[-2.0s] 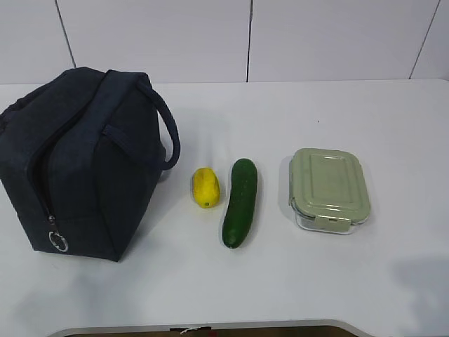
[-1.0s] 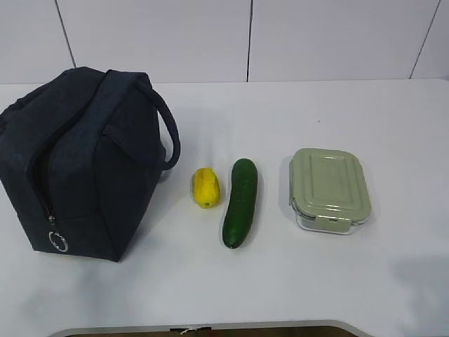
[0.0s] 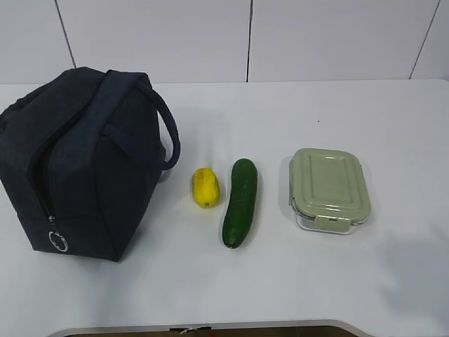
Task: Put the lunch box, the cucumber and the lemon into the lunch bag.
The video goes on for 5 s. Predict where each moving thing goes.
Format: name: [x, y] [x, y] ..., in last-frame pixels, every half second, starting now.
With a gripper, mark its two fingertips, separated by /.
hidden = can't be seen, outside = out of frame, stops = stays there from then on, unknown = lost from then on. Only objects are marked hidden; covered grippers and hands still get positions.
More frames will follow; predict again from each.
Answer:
robot's right gripper: outside outside outside outside [366, 156]/[400, 161] [360, 158]/[387, 170] [359, 168]/[385, 179] [352, 179]/[378, 192] [374, 172]/[396, 188] [356, 180]/[372, 197] [352, 183]/[369, 200]

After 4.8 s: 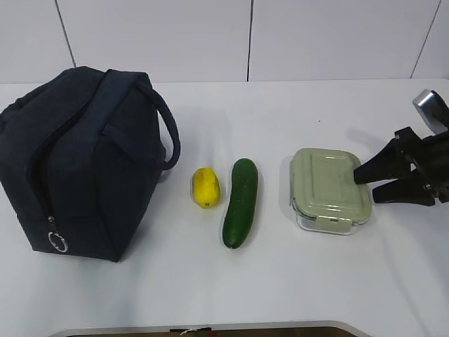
lunch box with green lid: [330, 190] [328, 190] [326, 189] [326, 189] [326, 189] [326, 189] [325, 190] [324, 190] [324, 189] [324, 187] [320, 183]
robot's right gripper: [356, 180]/[373, 197] [344, 173]/[358, 191] [343, 172]/[356, 188] [343, 171]/[356, 187] [340, 178]/[353, 195] [340, 179]/[351, 194] [340, 180]/[350, 195] [340, 180]/[349, 194] [340, 180]/[349, 193] [339, 175]/[348, 189] [341, 173]/[350, 188]

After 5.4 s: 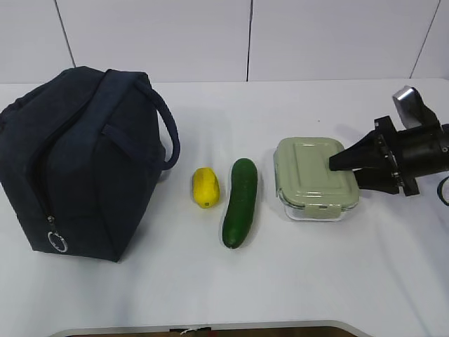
navy lunch bag: [83, 164] [83, 164] [83, 164] [83, 164] [83, 164] [84, 162] [85, 132] [84, 97] [84, 102] [88, 115] [88, 138]
lunch box with green lid: [316, 178] [298, 163] [272, 128] [245, 78] [239, 60] [226, 50] [199, 53] [171, 59] [153, 72] [122, 101] [114, 127]
robot's left gripper: outside outside outside outside [11, 101]/[37, 101] [51, 115]/[61, 114] [80, 63]/[80, 63] [79, 30]/[79, 30] [93, 33]/[93, 33] [104, 55]/[104, 55] [98, 88]/[98, 88]
robot's right gripper: [331, 167]/[341, 182] [308, 152]/[319, 167] [295, 111]/[304, 130] [263, 61]/[272, 84] [261, 43]/[269, 68] [256, 35]/[264, 61] [208, 27]/[217, 58] [199, 46]/[209, 73] [182, 64]/[193, 88] [127, 79]/[142, 100] [124, 117]/[138, 135]

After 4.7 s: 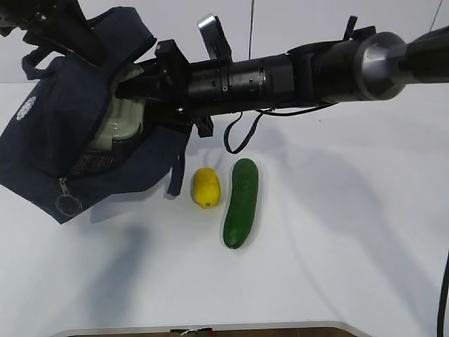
navy lunch bag: [90, 119] [86, 149] [86, 157] stops
lunch box with green lid: [111, 111] [116, 136] [114, 146] [118, 155] [109, 164] [107, 165] [106, 166] stops
robot's left gripper: [102, 60]/[102, 60] [105, 98]/[105, 98] [111, 111]/[111, 111] [112, 110]/[112, 110] [112, 110]/[112, 110] [101, 109]/[101, 109] [87, 108]/[87, 108] [87, 108]/[87, 108] [86, 108]/[86, 108] [84, 109]/[84, 109] [82, 110]/[82, 110]
robot's right gripper: [119, 93]/[133, 113] [127, 122]/[141, 140] [128, 134]/[141, 150] [131, 146]/[146, 162] [119, 144]/[138, 167] [126, 139]/[145, 161] [160, 145]/[187, 156] [222, 155]/[254, 157] [238, 167]/[272, 166] [235, 182]/[269, 184] [226, 191]/[258, 196]

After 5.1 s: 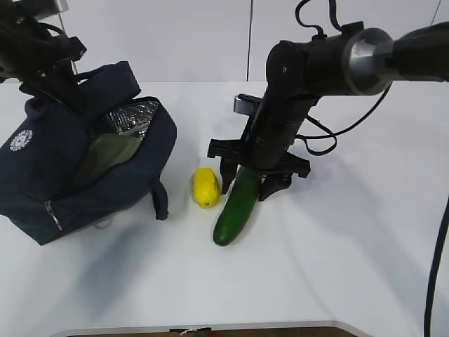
green cucumber: [239, 203] [240, 208] [240, 208] [228, 184] [214, 153] [189, 121] [154, 114] [136, 133] [133, 129] [130, 134] hidden
robot's left gripper: [82, 110]/[82, 110] [82, 110]/[82, 110] [79, 111]/[79, 111] [78, 111]/[78, 111] [78, 111]/[78, 111] [79, 111]/[79, 111] [91, 106]/[91, 106] [96, 103]/[97, 103] [105, 98]/[105, 98] stops
robot's right gripper: [226, 191]/[258, 197] [232, 196]/[254, 199] [227, 210]/[249, 211] [205, 151]/[227, 152] [200, 140]/[221, 141] [174, 107]/[196, 110] [135, 100]/[155, 110] [125, 124]/[144, 136] [127, 108]/[144, 121] [121, 112]/[141, 130] [115, 118]/[138, 138]

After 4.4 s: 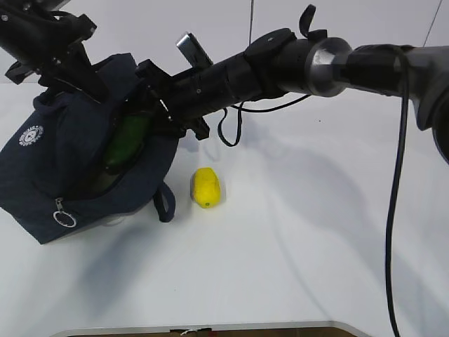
robot's left gripper: [105, 98]/[105, 98] [105, 98]/[105, 98] [99, 101]/[99, 101] [91, 105]/[92, 105] [91, 106]/[91, 105] [88, 107]/[88, 107] [87, 107]/[87, 107] [86, 108]/[86, 108] stops
robot's right gripper: [122, 114]/[141, 130] [114, 116]/[137, 136] [145, 113]/[164, 134] [160, 119]/[180, 135] [201, 147]/[227, 150] [195, 160]/[224, 155] [192, 154]/[221, 151] [193, 175]/[221, 171] [190, 185]/[218, 180] [192, 185]/[216, 181] [194, 185]/[214, 182]

